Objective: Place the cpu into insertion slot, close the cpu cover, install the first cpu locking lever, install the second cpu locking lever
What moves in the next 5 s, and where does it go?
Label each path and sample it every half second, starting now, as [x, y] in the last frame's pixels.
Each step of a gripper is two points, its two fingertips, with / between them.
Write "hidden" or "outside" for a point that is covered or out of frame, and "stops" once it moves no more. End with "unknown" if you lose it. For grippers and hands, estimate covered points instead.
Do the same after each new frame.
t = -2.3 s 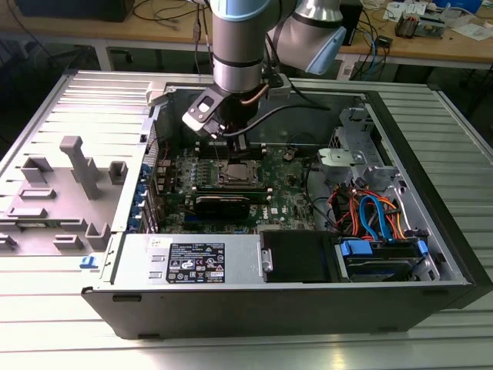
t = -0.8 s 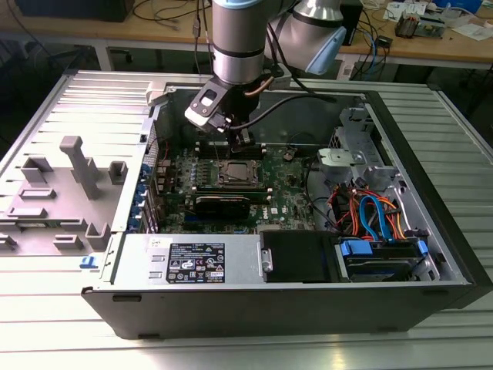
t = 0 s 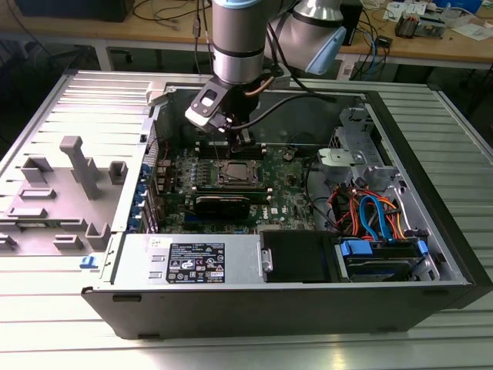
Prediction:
gripper: [234, 157]/[234, 157] [233, 157]/[233, 157] [232, 152]/[232, 152] [232, 152]/[232, 152] [232, 152]/[232, 152] [229, 152]/[229, 152] [222, 152]/[222, 152] [221, 152]/[221, 152] [221, 153]/[221, 153] [219, 153]/[218, 153] [216, 153]/[215, 153]

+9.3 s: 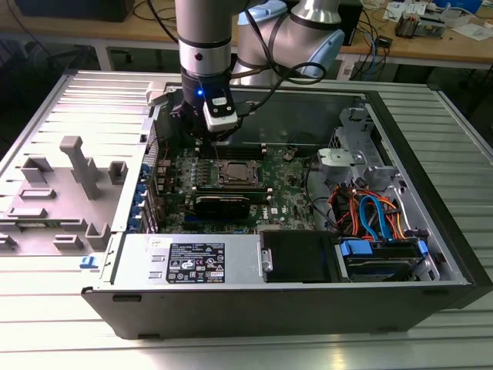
thin metal CPU locking lever: [216, 151] [216, 151] [216, 151] [216, 151] [216, 151] [216, 151] [216, 151] [218, 150] [224, 150] [229, 151] [233, 153]
gripper: [209, 153]/[208, 153] [208, 153]/[208, 153] [207, 153]/[207, 153] [208, 149]/[207, 149] [206, 145]/[206, 145] [207, 142]/[206, 142] [209, 142]/[208, 142] [212, 142]/[211, 142] [219, 143]/[218, 143] [224, 144]/[224, 144] [228, 145]/[228, 145]

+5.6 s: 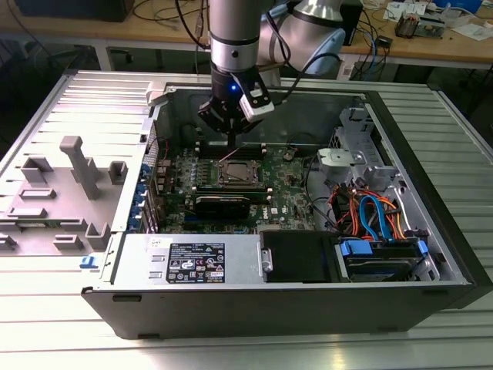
gripper: [231, 146]/[231, 146] [234, 147]/[234, 147] [235, 147]/[235, 147] [237, 148]/[237, 148] [238, 149]/[238, 149] [238, 149]/[238, 149] [238, 149]/[238, 149] [240, 150]/[240, 150] [242, 152]/[242, 152] [245, 154]/[244, 154] [246, 155]/[245, 155]

